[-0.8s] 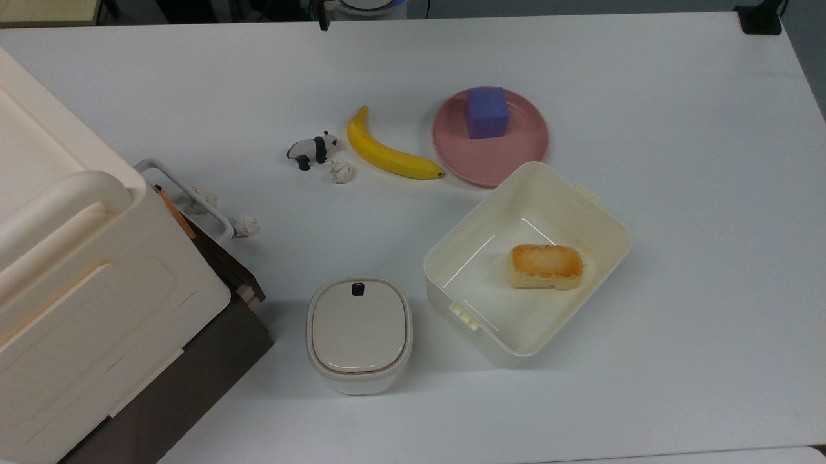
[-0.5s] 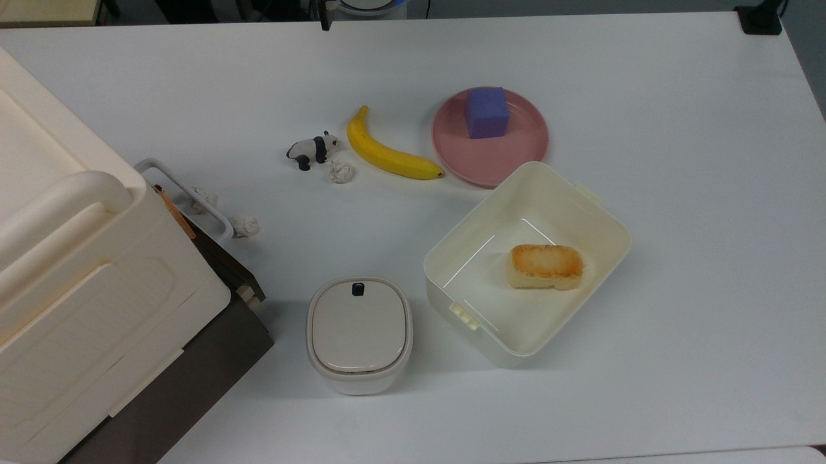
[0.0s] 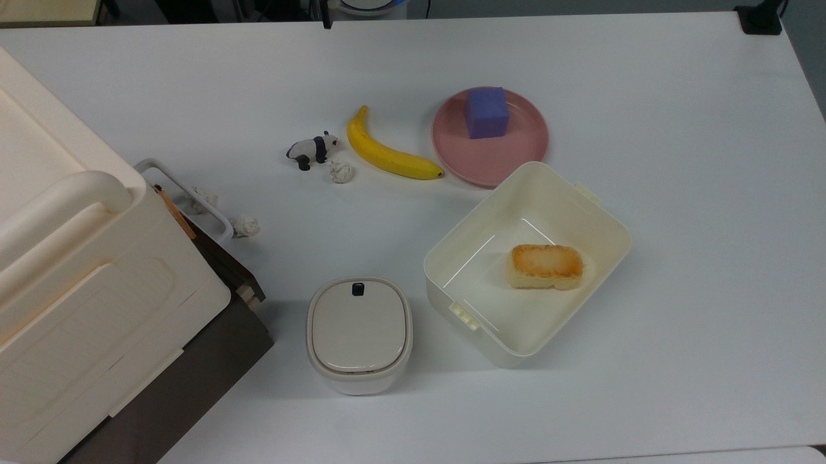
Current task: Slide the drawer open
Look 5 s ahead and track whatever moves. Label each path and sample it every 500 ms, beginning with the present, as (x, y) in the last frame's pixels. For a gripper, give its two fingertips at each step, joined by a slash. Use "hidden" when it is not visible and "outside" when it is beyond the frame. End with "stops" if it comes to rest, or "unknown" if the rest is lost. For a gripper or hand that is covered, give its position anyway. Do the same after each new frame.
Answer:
brown wooden drawer with white handle: (163, 232) (163, 232) (163, 232) (163, 232) (163, 232) (163, 232) (163, 232) (163, 232) (163, 232) (167, 228) (184, 216)
gripper: (253, 16)/(324, 25) (254, 16)/(325, 25) (251, 16)/(323, 21) (237, 18)/(310, 7) (219, 37)/(287, 16) (205, 92)/(262, 62) (185, 152)/(240, 122) (160, 175)/(215, 146) (165, 179)/(217, 149) (181, 180)/(231, 149) (200, 168)/(248, 136)

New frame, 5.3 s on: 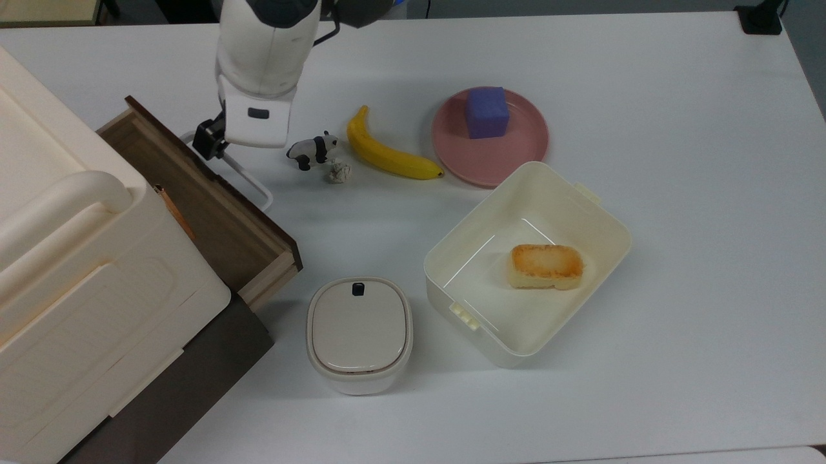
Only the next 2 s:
gripper: (217, 155)/(264, 122) (235, 139)/(280, 105) (226, 66)/(288, 41) (236, 13)/(308, 13) outside

